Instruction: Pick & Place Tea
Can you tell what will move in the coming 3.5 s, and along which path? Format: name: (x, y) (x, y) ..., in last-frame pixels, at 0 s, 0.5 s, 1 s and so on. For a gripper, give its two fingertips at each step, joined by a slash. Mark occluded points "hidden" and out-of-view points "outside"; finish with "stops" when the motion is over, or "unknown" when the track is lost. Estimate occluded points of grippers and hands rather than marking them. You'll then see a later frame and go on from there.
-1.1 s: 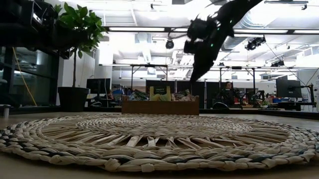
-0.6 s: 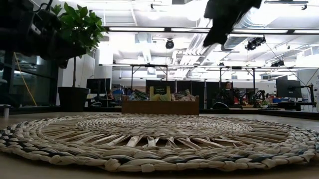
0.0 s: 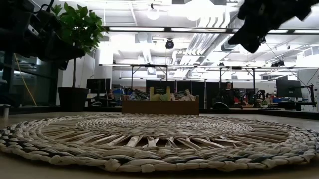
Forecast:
robot's left gripper: (84, 55)/(84, 55) (87, 48)/(87, 47) (88, 47)/(88, 47) (89, 44)/(89, 44) (88, 47)/(88, 47) stops
robot's right gripper: (228, 42)/(228, 42) (224, 29)/(224, 29) (245, 13)/(245, 13) (252, 24)/(252, 24) (248, 35)/(248, 35) (249, 43)/(249, 43) stops

